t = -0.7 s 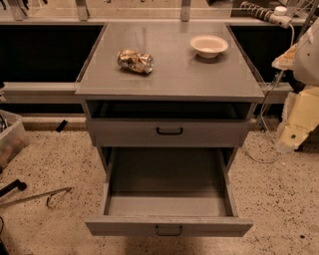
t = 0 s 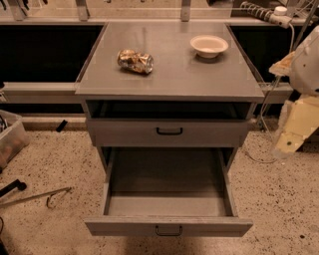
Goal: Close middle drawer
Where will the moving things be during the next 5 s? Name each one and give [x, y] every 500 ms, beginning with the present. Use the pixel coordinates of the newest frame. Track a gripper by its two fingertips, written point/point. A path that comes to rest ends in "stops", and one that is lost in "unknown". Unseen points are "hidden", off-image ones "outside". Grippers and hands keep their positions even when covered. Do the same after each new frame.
robot gripper: [270, 70]/[278, 156] [255, 109]/[261, 191] [244, 150]/[246, 227] [240, 166]/[244, 241] [238, 179]/[241, 253] [227, 205]/[232, 253] [217, 219]/[224, 253] [208, 227]/[216, 253] [202, 231]/[210, 253] [198, 232]/[205, 253] [193, 225]/[201, 253]

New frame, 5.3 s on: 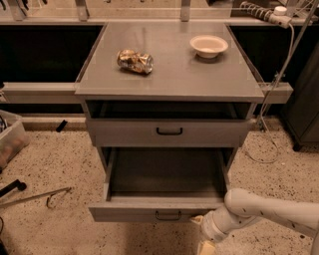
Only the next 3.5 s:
grey drawer with black handle: [168, 181] [167, 172] [167, 171] [167, 167] [167, 156] stops
robot gripper: [190, 219]/[199, 253] [185, 211]/[193, 253] [182, 204]/[191, 247] [178, 190]/[186, 232] [172, 169]/[180, 214] [173, 170]/[180, 215] [178, 170]/[184, 212] [181, 168]/[187, 209]

